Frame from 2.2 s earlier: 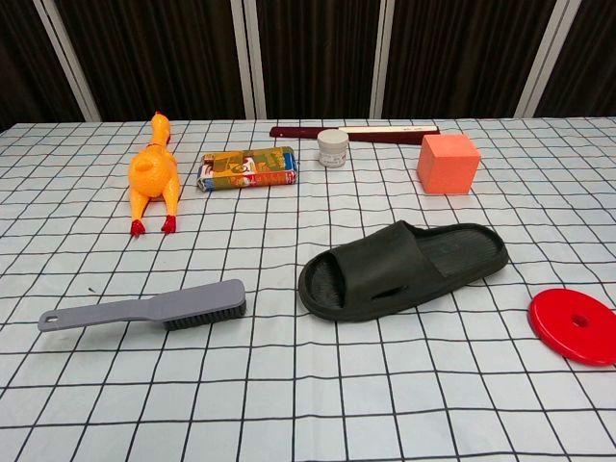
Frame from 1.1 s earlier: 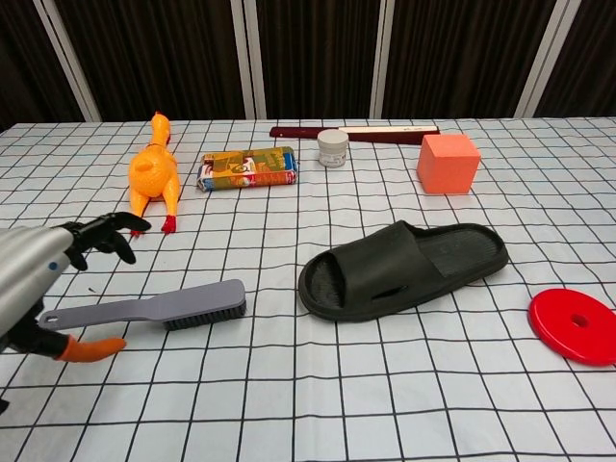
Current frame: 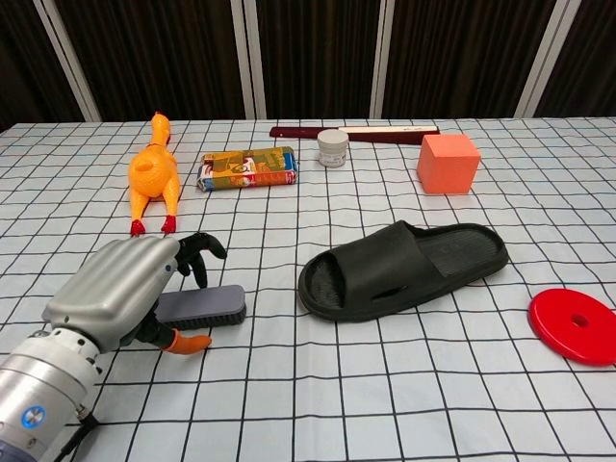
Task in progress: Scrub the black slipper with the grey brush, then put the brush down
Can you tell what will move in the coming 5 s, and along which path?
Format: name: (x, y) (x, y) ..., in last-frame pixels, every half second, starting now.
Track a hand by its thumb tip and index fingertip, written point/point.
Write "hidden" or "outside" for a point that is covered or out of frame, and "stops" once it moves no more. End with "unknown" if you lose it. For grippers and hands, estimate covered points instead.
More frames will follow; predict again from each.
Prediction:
grey brush: (149, 309) (149, 311) (151, 316) (150, 314) (154, 269) (200, 211) (240, 212) (275, 222) (299, 233) (317, 238) (344, 238)
black slipper: (400, 270) (400, 270) (400, 270) (400, 270) (400, 270) (400, 270) (400, 270) (399, 270) (399, 270) (404, 271) (414, 275)
left robot hand: (212, 340)/(226, 256) (210, 333)/(221, 267) (216, 326)/(223, 275) (214, 319)/(212, 285) (211, 271)/(207, 241) (253, 208)/(248, 178) (291, 209)/(286, 182) (324, 221)/(318, 195) (344, 236)/(340, 209) (360, 243)/(356, 217) (387, 242)/(381, 218)
right robot hand: outside outside outside outside outside (614, 308)/(529, 242) (512, 295)/(421, 255) (447, 289)/(372, 256) (444, 305)/(373, 274) (452, 309)/(378, 280) (455, 315)/(381, 285)

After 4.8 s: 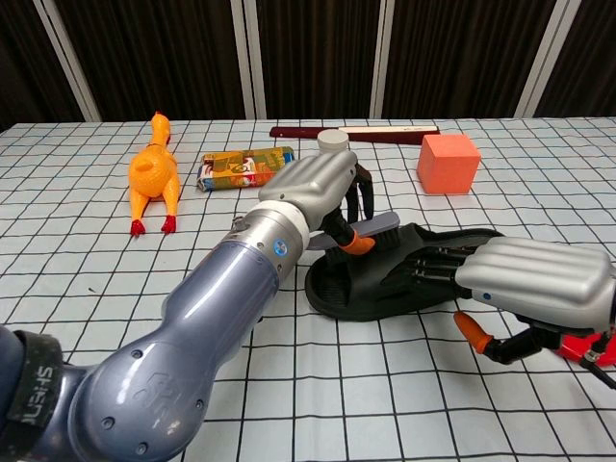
grey brush: (331, 239) (363, 236) (362, 241) (353, 243) (379, 244) (357, 250) (340, 237) (285, 225) (153, 266) (81, 313) (75, 325)
black slipper: (408, 272) (423, 279) (424, 282) (423, 284) (435, 291) (431, 295) (429, 297) stops
red disc: (578, 325) (578, 325) (579, 325) (580, 325) (593, 328) (596, 331) (593, 331) (587, 331) stops
left robot hand: (374, 243)/(370, 218) (405, 240)/(399, 216) (403, 244)/(398, 221) (394, 245)/(389, 223) (420, 248)/(415, 226) (396, 256)/(392, 233) (381, 241)/(377, 218) (334, 230)/(332, 205) (206, 277)/(212, 250) (135, 332)/(156, 296) (137, 357)/(181, 280)
right robot hand: (456, 313)/(380, 283) (454, 319)/(381, 289) (450, 321)/(375, 293) (446, 326)/(370, 297) (444, 330)/(368, 300) (439, 333)/(365, 301) (451, 338)/(373, 285) (527, 326)/(439, 229) (605, 294)/(516, 180) outside outside

